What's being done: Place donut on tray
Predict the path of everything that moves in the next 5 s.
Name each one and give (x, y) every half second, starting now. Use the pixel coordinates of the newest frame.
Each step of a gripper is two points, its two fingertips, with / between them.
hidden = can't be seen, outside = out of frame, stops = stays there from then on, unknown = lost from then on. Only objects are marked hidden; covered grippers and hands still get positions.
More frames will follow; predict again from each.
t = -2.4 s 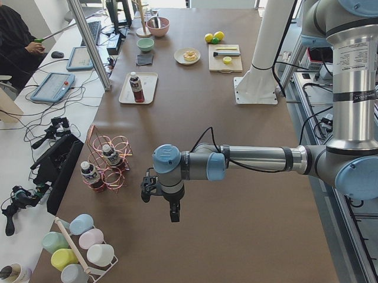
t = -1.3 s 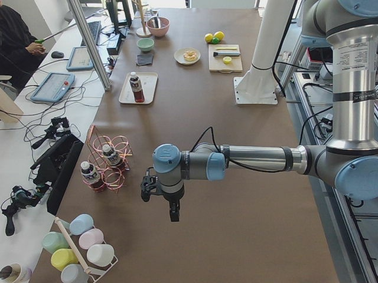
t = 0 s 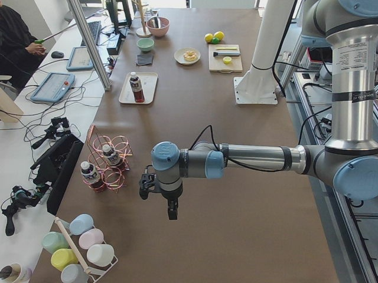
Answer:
right gripper (far arm): outside outside outside outside outside outside outside outside (180, 28)/(181, 25) (182, 38)/(183, 34) (184, 43)/(185, 40)

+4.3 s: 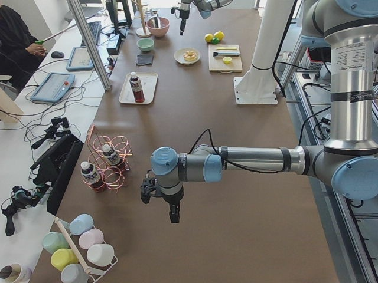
glazed donut: (190, 55) (190, 55) (190, 55) (190, 55) (190, 55) (189, 55) (186, 53) (177, 46) (165, 50) (152, 56) (146, 70)
round cream plate: (187, 56) (187, 56) (187, 56) (187, 56) (187, 56) (186, 56) (182, 53) (173, 45) (161, 49) (148, 56) (141, 69)
right gripper (far arm): (181, 35)/(182, 32) (183, 41)/(184, 37) (185, 46)/(186, 42) (186, 50)/(187, 47) (187, 51)/(187, 48) (186, 50)/(187, 48) (183, 47)/(184, 46) (176, 40)/(177, 39) (166, 44)/(167, 42) (154, 51)/(155, 49) (149, 63)/(150, 61)

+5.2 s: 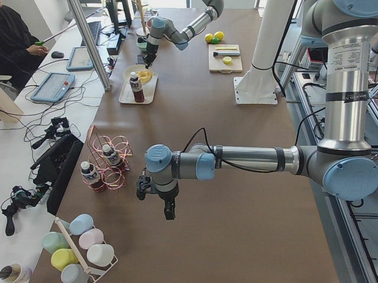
left gripper (near arm): (170, 219)/(170, 215) (169, 218)/(169, 214) (167, 217)/(167, 213) (166, 216)/(166, 211) (164, 214)/(164, 210) (164, 214)/(164, 210) (167, 216)/(167, 212) stops
right gripper (far arm): (146, 68)/(148, 67) (146, 69)/(148, 67) (145, 69)/(149, 66) (146, 60)/(152, 58) (147, 51)/(155, 50) (162, 39)/(168, 37) (173, 26)/(178, 24) (181, 14)/(184, 12) outside outside outside

